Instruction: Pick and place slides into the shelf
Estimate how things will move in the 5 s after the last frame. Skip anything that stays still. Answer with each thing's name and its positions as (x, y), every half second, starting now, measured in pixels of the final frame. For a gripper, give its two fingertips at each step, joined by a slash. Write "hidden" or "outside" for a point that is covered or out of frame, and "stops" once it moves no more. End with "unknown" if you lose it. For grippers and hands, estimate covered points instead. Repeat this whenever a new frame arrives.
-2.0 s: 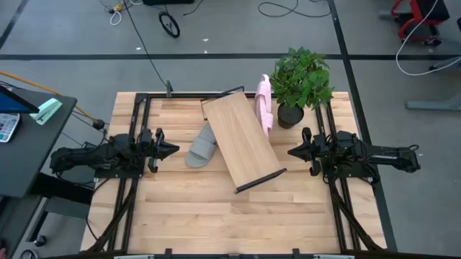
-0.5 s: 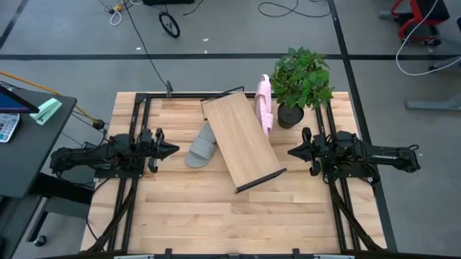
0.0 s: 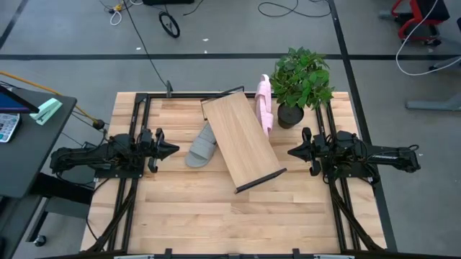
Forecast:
robot's left gripper: (179, 148)/(179, 149) (179, 148)/(179, 149) (179, 148)/(179, 149) (179, 148)/(179, 149) (176, 140)/(175, 141) (179, 144)/(179, 145) (183, 145)/(183, 146) (201, 147)/(201, 149) (197, 155)/(197, 162) (191, 160)/(190, 170) (192, 160)/(190, 171)
robot's right gripper: (288, 153)/(287, 152) (288, 153)/(287, 152) (288, 153)/(287, 152) (288, 153)/(287, 152) (290, 150)/(290, 149) (300, 145)/(300, 145) (306, 141)/(306, 140) (304, 141)/(303, 141) (302, 144)/(301, 144) (299, 147)/(298, 144) (297, 147)/(297, 144)

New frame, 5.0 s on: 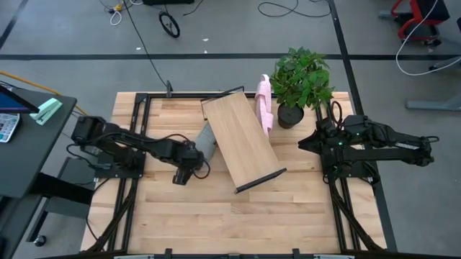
gray slide sandal: (206, 141) (206, 141) (206, 141) (202, 145) (188, 156) (179, 164) (218, 149) (236, 143) (238, 145) (240, 148) (243, 152)
robot's left gripper: (192, 160)/(190, 171) (192, 160)/(191, 170) (192, 164)/(192, 165) (183, 173)/(183, 174) (171, 172)/(171, 173) (166, 176)/(166, 177) (187, 152)/(187, 153) (207, 145)/(207, 145) (216, 151)/(215, 152) (218, 166)/(218, 166) (223, 166)/(223, 166)

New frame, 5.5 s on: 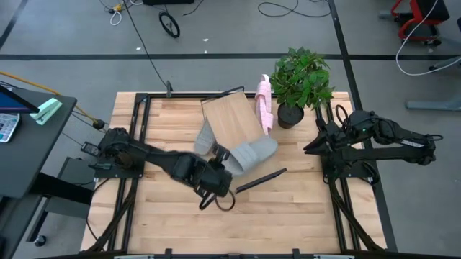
gray slide sandal: (245, 157) (247, 162) (250, 166) stops
robot's left gripper: (222, 169)/(222, 169) (221, 174)/(220, 175) (223, 176)/(222, 176) (222, 176)/(220, 179) (223, 175)/(218, 182) (203, 151)/(202, 161) (185, 132)/(189, 140) (191, 138)/(194, 143) (194, 133)/(197, 136) (191, 126)/(194, 128) (192, 127)/(195, 130)
robot's right gripper: (304, 153)/(303, 150) (303, 151)/(302, 148) (301, 151)/(300, 148) (300, 151)/(299, 149) (301, 153)/(300, 150) (301, 153)/(299, 148) (297, 152)/(296, 146) (294, 149)/(293, 144) (294, 146)/(293, 141) (297, 139)/(298, 135) (300, 138)/(300, 133)

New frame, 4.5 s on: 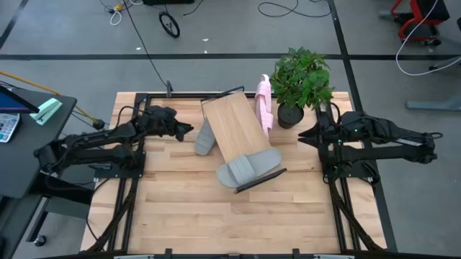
gray slide sandal: (212, 130) (212, 130) (212, 130) (212, 130) (213, 130) (214, 132) (205, 139) (194, 148) (182, 156) (193, 119) (204, 107)
robot's left gripper: (191, 126)/(194, 128) (192, 127)/(195, 130) (197, 131)/(202, 134) (201, 132)/(206, 134) (203, 135)/(208, 137) (207, 139)/(208, 139) (202, 147)/(204, 147) (185, 157)/(186, 158) (171, 160)/(171, 161) (183, 130)/(182, 131) (210, 110)/(208, 113)
robot's right gripper: (297, 139)/(298, 135) (300, 138)/(300, 133) (300, 138)/(300, 134) (300, 138)/(300, 134) (300, 137)/(300, 134) (300, 136)/(301, 133) (300, 136)/(300, 133) (300, 137)/(300, 133) (300, 139)/(300, 136) (299, 130)/(299, 127) (296, 122)/(294, 118)

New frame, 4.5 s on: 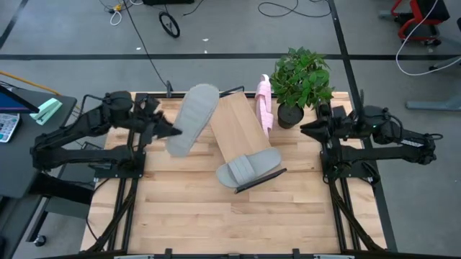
gray slide sandal: (193, 119) (204, 107) (216, 94) (219, 88) (218, 90) (220, 89) (225, 89) (238, 103) (243, 118) (238, 122) (234, 130)
robot's left gripper: (183, 130)/(182, 131) (210, 110)/(208, 113) (219, 104)/(217, 108) (219, 105)/(217, 108) (219, 109)/(216, 112) (221, 110)/(218, 113) (222, 103)/(215, 111) (201, 93)/(192, 102) (175, 89)/(165, 98) (185, 90)/(176, 98) (188, 93)/(180, 100)
robot's right gripper: (299, 130)/(299, 127) (296, 122)/(294, 118) (279, 116)/(279, 108) (256, 98)/(260, 85) (232, 91)/(237, 74) (235, 81)/(235, 80) (239, 78)/(239, 77) (251, 93)/(251, 92) (244, 111)/(244, 110) (233, 120)/(233, 120) (228, 129)/(228, 129)

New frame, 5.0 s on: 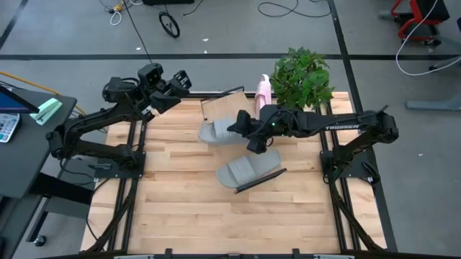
gray slide sandal: (234, 130) (237, 134) (241, 137) (241, 141) (241, 145) stops
robot's left gripper: (188, 93)/(180, 100) (191, 94)/(183, 100) (191, 94)/(184, 99) (191, 94)/(184, 99) (191, 94)/(184, 99) (191, 94)/(185, 99) (191, 94)/(184, 99) (193, 91)/(187, 97) (201, 91)/(196, 96) (202, 88)/(199, 93) (205, 89)/(203, 94)
robot's right gripper: (228, 129)/(228, 129) (230, 133)/(230, 133) (233, 138)/(233, 138) (233, 143)/(233, 143) (236, 149)/(235, 148) (238, 151)/(234, 149) (240, 147)/(236, 146) (246, 143)/(243, 140) (275, 134)/(273, 129) (297, 116)/(301, 110) (316, 94)/(321, 87)

